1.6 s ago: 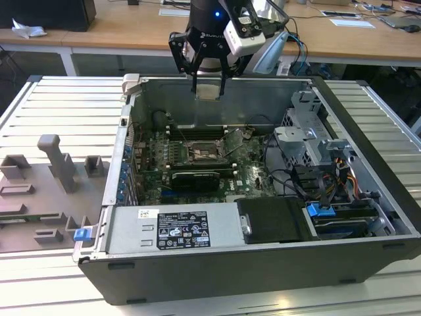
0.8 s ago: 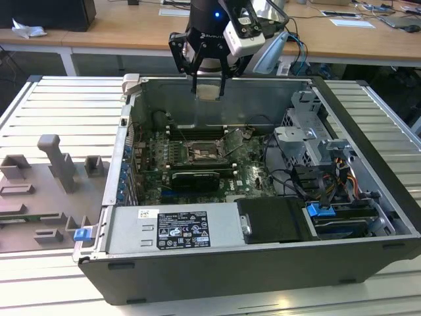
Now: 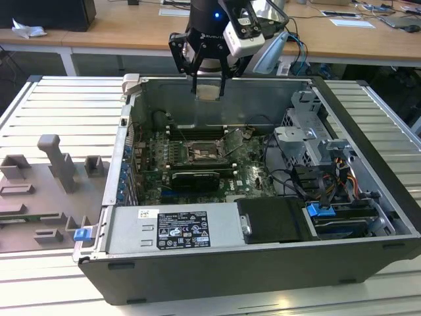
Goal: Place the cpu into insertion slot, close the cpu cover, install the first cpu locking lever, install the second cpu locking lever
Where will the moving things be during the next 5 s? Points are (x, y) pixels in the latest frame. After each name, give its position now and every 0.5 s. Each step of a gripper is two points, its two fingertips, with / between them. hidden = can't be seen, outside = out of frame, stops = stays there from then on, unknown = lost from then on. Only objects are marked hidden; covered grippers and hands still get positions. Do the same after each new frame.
square silver CPU: (208, 93) (208, 93) (208, 94) (208, 95) (208, 95) (209, 97) (209, 98) (209, 100) (209, 102) stops
gripper: (220, 105)/(196, 104) (220, 106)/(196, 104) (220, 106)/(197, 104) (221, 108)/(198, 104) (222, 109)/(199, 103) (222, 110)/(200, 104) (222, 112)/(201, 104) (222, 115)/(201, 107) (222, 117)/(202, 108) (222, 119)/(203, 109) (222, 121)/(204, 110)

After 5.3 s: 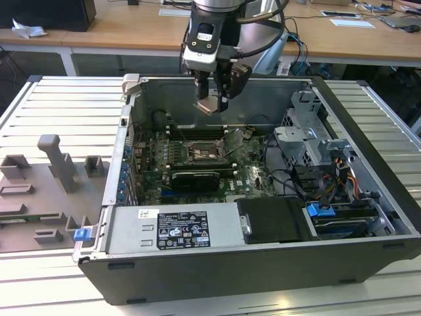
square silver CPU: (210, 105) (210, 106) (210, 107) (210, 107) (210, 108) (210, 110) (210, 111) (210, 116) (210, 118) (210, 121) (210, 125)
gripper: (221, 122)/(205, 111) (221, 123)/(206, 111) (220, 125)/(207, 112) (220, 126)/(208, 112) (219, 127)/(210, 113) (218, 128)/(211, 114) (218, 130)/(212, 115) (217, 135)/(211, 120) (216, 137)/(212, 122) (216, 140)/(212, 125) (215, 144)/(212, 129)

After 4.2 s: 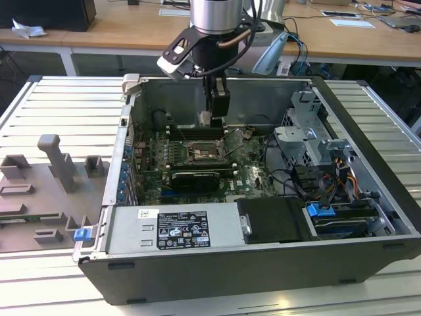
square silver CPU: (210, 119) (210, 123) (209, 127) (209, 131) (209, 134) (209, 137) (209, 139) (209, 142) (208, 144) (206, 145) (205, 148)
gripper: (216, 138)/(212, 123) (216, 142)/(212, 127) (215, 146)/(212, 131) (215, 150)/(212, 135) (216, 152)/(214, 137) (216, 155)/(214, 140) (216, 158)/(213, 143) (214, 159)/(211, 145) (212, 160)/(210, 146) (210, 161)/(207, 147) (209, 163)/(206, 150)

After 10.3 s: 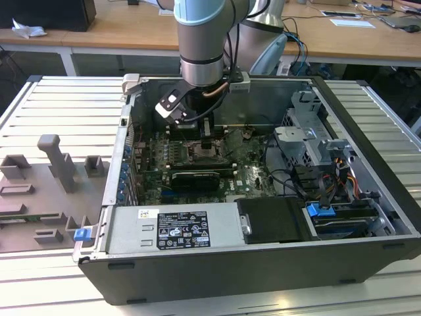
gripper: (207, 156)/(207, 156) (207, 156)/(207, 155) (207, 156)/(207, 155) (207, 156)/(207, 155) (207, 155)/(207, 155) (207, 155)/(207, 155) (207, 155)/(207, 154) (208, 152)/(208, 152) (208, 149)/(208, 148) (209, 146)/(209, 146) (211, 146)/(211, 146)

